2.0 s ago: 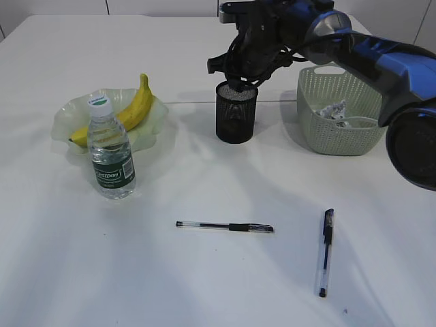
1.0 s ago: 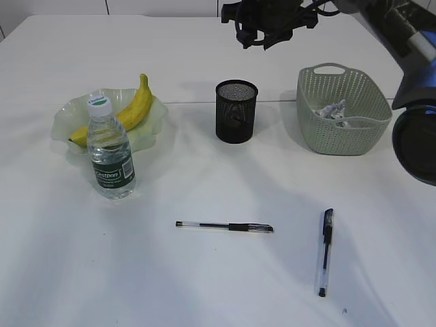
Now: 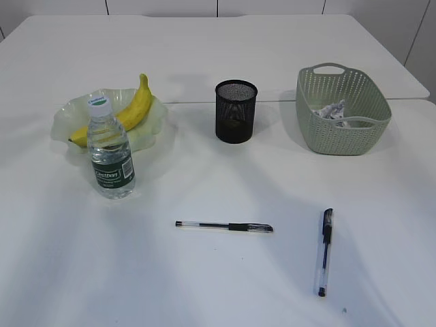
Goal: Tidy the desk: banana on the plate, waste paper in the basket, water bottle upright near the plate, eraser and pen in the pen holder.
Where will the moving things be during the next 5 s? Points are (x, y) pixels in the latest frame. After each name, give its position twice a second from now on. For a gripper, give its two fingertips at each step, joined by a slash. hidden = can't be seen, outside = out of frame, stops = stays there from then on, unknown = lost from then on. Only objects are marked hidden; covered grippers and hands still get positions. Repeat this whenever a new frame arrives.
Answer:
robot's right gripper: outside outside outside (345, 86)/(371, 85) (357, 164)/(385, 166) (320, 176)/(345, 182) (321, 205)/(345, 209) (325, 210)/(344, 212) (322, 209)/(339, 211) (321, 222)/(338, 224) (315, 218)/(332, 220)

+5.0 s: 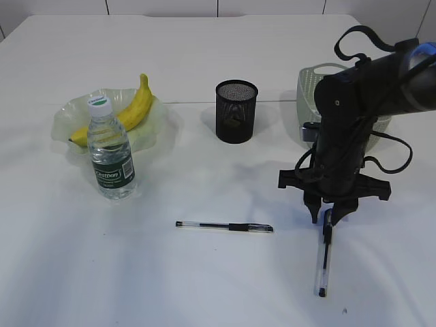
clear pen with black cap: (326, 253) (326, 253) (325, 252) (324, 250) (321, 247) (320, 245) (316, 239) (312, 233) (293, 175) (274, 115) (255, 55)
robot's right gripper: (315, 218)/(332, 220) (316, 220)/(333, 222) (317, 232)/(334, 233) (310, 224)/(326, 227) (310, 219)/(326, 221) (307, 216)/(323, 218) (309, 219)/(317, 220) (306, 208)/(312, 208) (286, 132)/(291, 132) (273, 62)/(278, 63) (250, 18)/(255, 17)

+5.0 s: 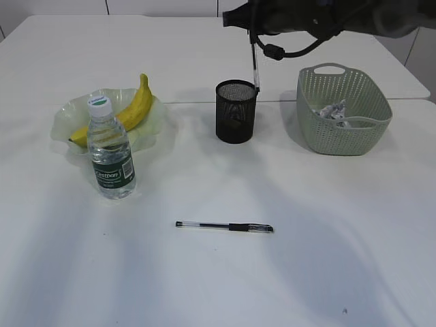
clear pen with black cap: (253, 50) (242, 47) (236, 46) (234, 49) (232, 51) (232, 52) (231, 62) (231, 80) (230, 98) (230, 107) (230, 107)
robot's right gripper: (249, 19)/(253, 18) (232, 12)/(237, 11) (232, 23)/(237, 22) (229, 26)/(233, 24) (229, 25)/(233, 24) (228, 26)/(234, 24) (227, 26)/(234, 24) (226, 26)/(235, 23) (228, 13)/(238, 10) outside (253, 40)/(265, 37)

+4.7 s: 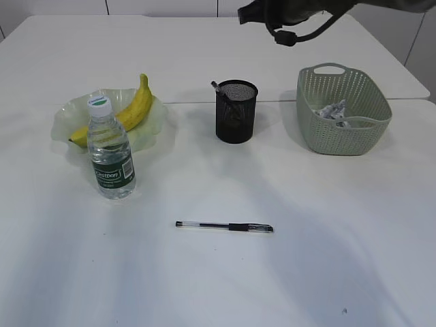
robot's left gripper: outside outside outside outside outside outside outside outside (56, 35)/(63, 43) (108, 98)/(115, 110) (134, 109)/(140, 124)
robot's right gripper: (266, 18)/(278, 14) (247, 45)/(260, 44) (254, 53)/(267, 54) (269, 68)/(282, 66) (281, 71)/(295, 68) (282, 72)/(296, 70) (286, 73)/(300, 69) (288, 74)/(301, 70) stops

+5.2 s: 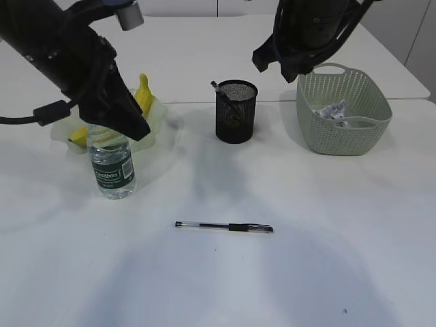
robot's left gripper: (143, 118)/(149, 134) (143, 140)/(148, 156) (153, 146)/(158, 163) (153, 133)/(157, 150) (160, 98)/(166, 115) (162, 98)/(168, 115) (182, 129)/(187, 145) (189, 156)/(193, 171) (203, 185)/(207, 201) (202, 201)/(206, 217) (201, 202)/(204, 217)
robot's right gripper: (289, 76)/(301, 69) (289, 75)/(300, 68) (288, 75)/(300, 68) (289, 75)/(300, 68) (288, 73)/(300, 66) (289, 72)/(301, 65) (290, 71)/(301, 64) (293, 68)/(305, 60) (293, 65)/(305, 57) (295, 64)/(306, 56) (296, 63)/(307, 55)

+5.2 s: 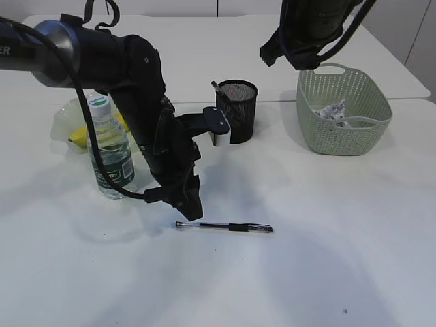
robot's left gripper: (200, 203)/(203, 218) (198, 219)/(201, 234) (196, 224)/(198, 239) (191, 223)/(194, 238) (178, 218)/(178, 235) (195, 232)/(193, 250) (198, 231)/(197, 245) (203, 227)/(202, 238) (204, 229)/(203, 233) (204, 228)/(204, 232) (206, 226)/(206, 229)
robot's right gripper: (296, 63)/(307, 54) (297, 62)/(308, 54) (298, 61)/(310, 53) (301, 59)/(312, 51) (300, 57)/(311, 48) (302, 54)/(313, 45) stops

